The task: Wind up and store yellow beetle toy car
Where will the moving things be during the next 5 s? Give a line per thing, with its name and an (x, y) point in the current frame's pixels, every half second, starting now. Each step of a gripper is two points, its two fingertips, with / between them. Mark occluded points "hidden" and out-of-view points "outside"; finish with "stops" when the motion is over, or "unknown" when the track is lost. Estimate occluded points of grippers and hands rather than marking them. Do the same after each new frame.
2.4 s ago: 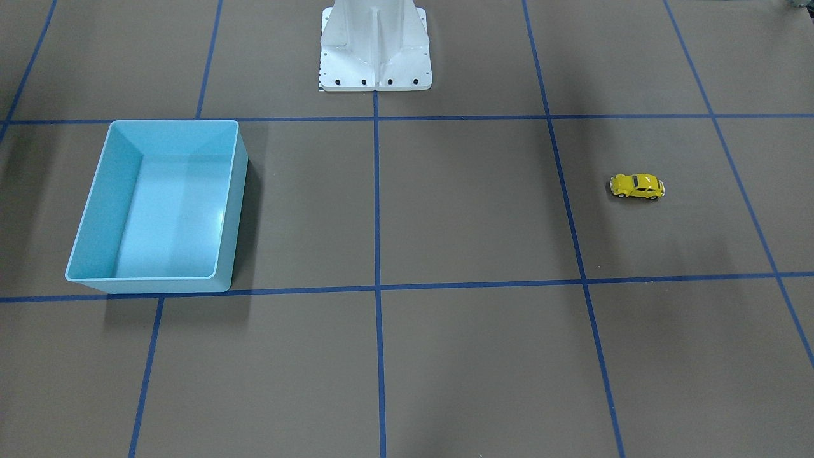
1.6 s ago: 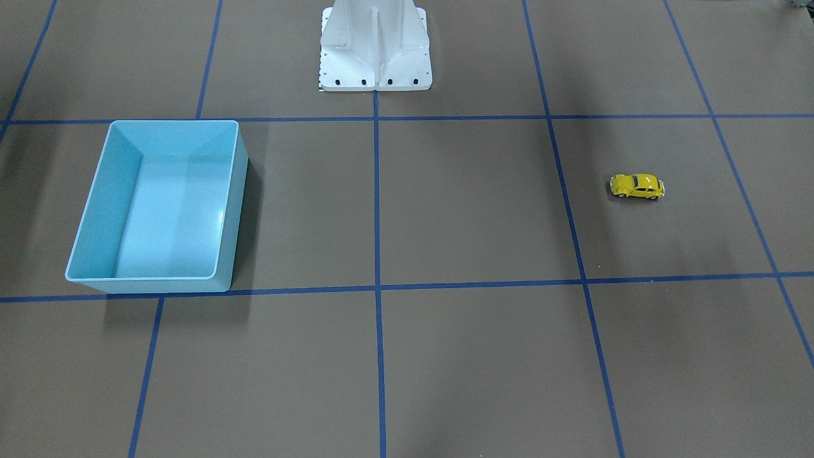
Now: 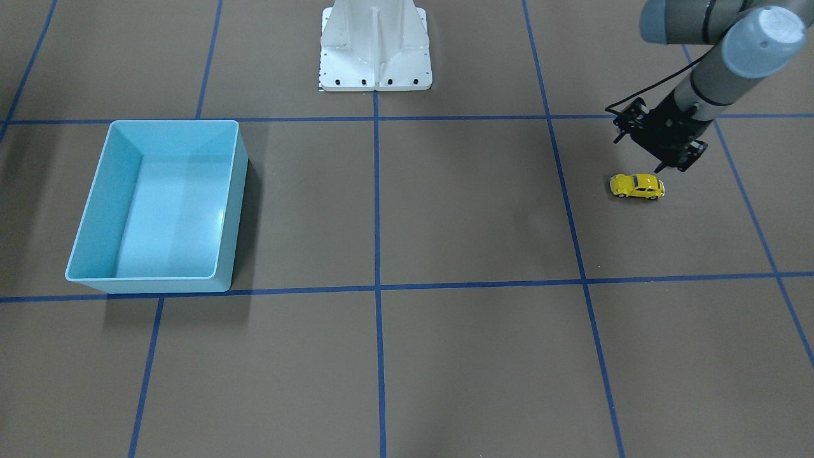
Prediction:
yellow beetle toy car: (637, 187) (637, 187) (637, 187) (637, 187) (637, 187) (637, 187) (637, 187) (629, 185) (622, 183) (605, 184) (579, 189)
robot's left gripper: (658, 171)/(620, 144) (616, 176)/(593, 142) (632, 186)/(622, 151) (644, 185)/(635, 150) (633, 198)/(626, 164) (634, 200)/(626, 169) (634, 204)/(625, 173) (628, 203)/(621, 175) (618, 198)/(613, 179) (592, 194)/(588, 175) (547, 207)/(542, 188)

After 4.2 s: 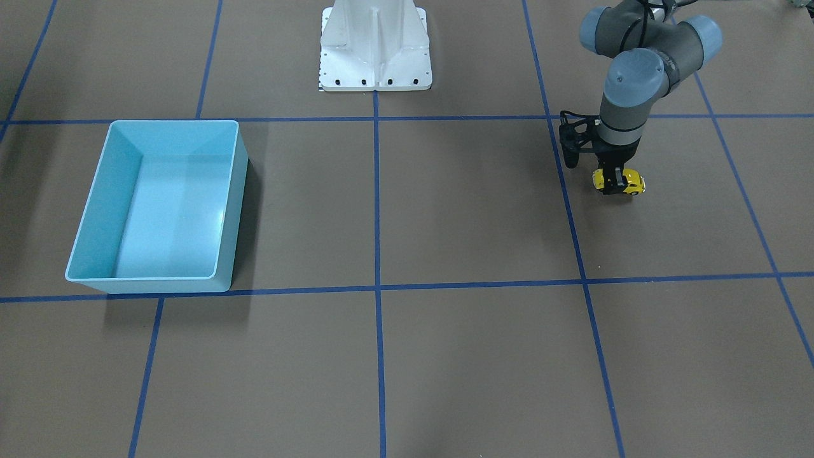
yellow beetle toy car: (618, 182) (593, 186) (567, 191) (546, 195) (549, 196) (552, 197) (557, 196) (562, 195) (567, 194) (574, 192) (580, 191)
robot's left gripper: (608, 194)/(603, 175) (570, 201)/(565, 181) (535, 209)/(531, 189) (535, 209)/(531, 189) (538, 210)/(534, 190) (539, 210)/(536, 190) (542, 209)/(539, 190) (549, 208)/(545, 189) (553, 207)/(550, 187) (560, 205)/(557, 186) (566, 203)/(563, 184)

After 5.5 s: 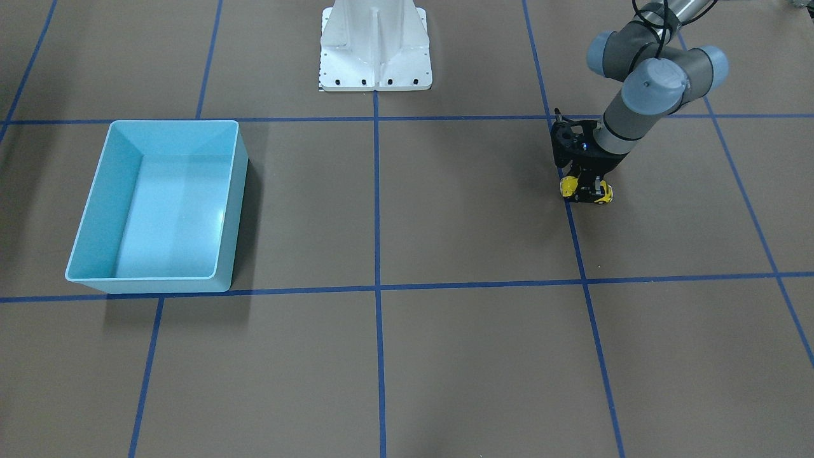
yellow beetle toy car: (586, 190) (592, 189) (598, 189) (606, 188) (616, 186) (563, 180) (490, 171) (417, 163) (350, 155) (317, 151) (316, 151)
robot's left gripper: (572, 202)/(569, 183) (578, 202)/(575, 182) (583, 201)/(580, 181) (592, 198)/(589, 180) (603, 197)/(600, 178) (611, 196)/(608, 177) (630, 206)/(621, 171) (646, 208)/(633, 173) (707, 203)/(681, 168) (786, 182)/(740, 162) outside/(791, 147)

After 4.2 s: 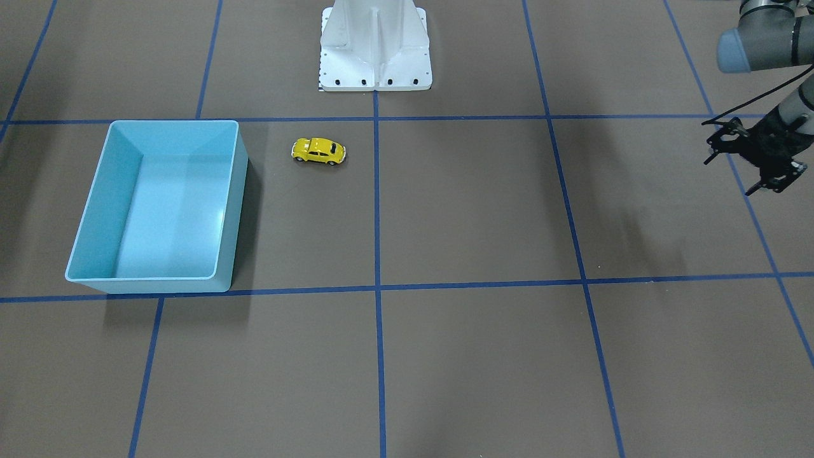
robot's left gripper: (746, 193)/(708, 164) outside/(767, 156) outside/(811, 142) outside outside stops
robot's right gripper: outside outside outside (113, 110)/(64, 152) (187, 116)/(157, 158) (250, 114)/(234, 154) (292, 115)/(282, 150) (314, 119)/(305, 151) (317, 124)/(309, 155) (315, 131)/(306, 162) (321, 136)/(312, 166)

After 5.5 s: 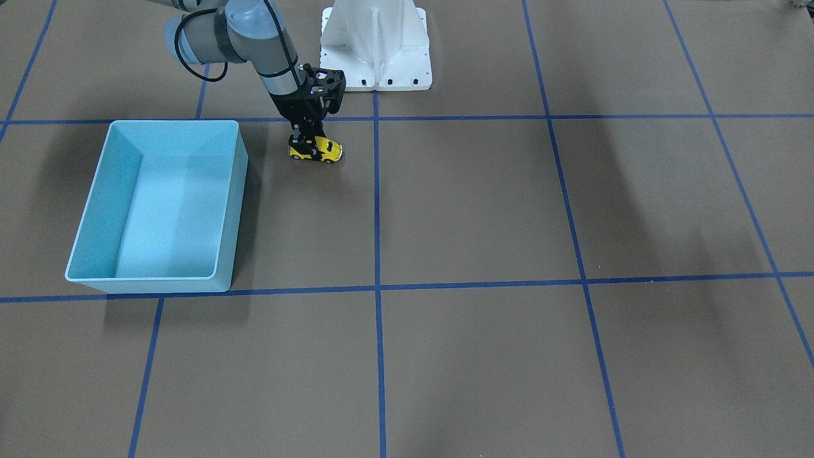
yellow beetle toy car: (315, 150) (293, 151) (251, 156) (179, 170) (181, 183) (184, 195) (186, 204) stops
robot's right gripper: (323, 146)/(319, 161) (325, 137)/(319, 153) (254, 150)/(247, 170) (178, 164)/(173, 184) (171, 190)/(167, 210) (188, 197)/(184, 216) (192, 184)/(185, 218) (165, 146)/(145, 188) (75, 145)/(24, 187) outside outside

